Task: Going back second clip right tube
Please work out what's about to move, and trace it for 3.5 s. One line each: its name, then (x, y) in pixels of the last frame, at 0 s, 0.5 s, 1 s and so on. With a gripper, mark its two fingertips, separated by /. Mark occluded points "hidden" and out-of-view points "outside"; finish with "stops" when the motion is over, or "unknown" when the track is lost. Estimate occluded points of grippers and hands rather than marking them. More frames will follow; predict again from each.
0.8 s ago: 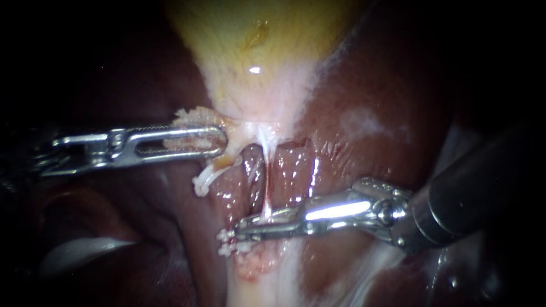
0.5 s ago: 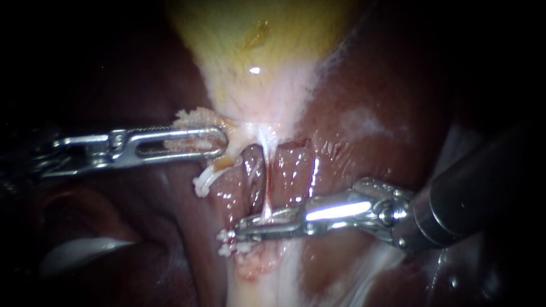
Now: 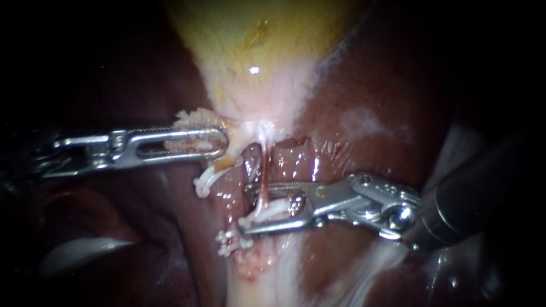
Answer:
white surgical clip: (266, 211) (272, 223) (271, 213) (272, 207) (272, 206) (274, 206) (277, 206) (279, 206)
left gripper: (228, 143)/(224, 136) (228, 144)/(224, 136) (229, 145)/(224, 137) (229, 145)/(224, 137) (229, 145)/(224, 137) (241, 147)/(236, 139) (254, 149)/(250, 141) (263, 151)/(258, 142)
right gripper: (247, 190)/(241, 230) (253, 200)/(248, 250) (254, 199)/(251, 248) (279, 182)/(281, 229) (325, 153)/(329, 205) (336, 147)/(340, 202) stops

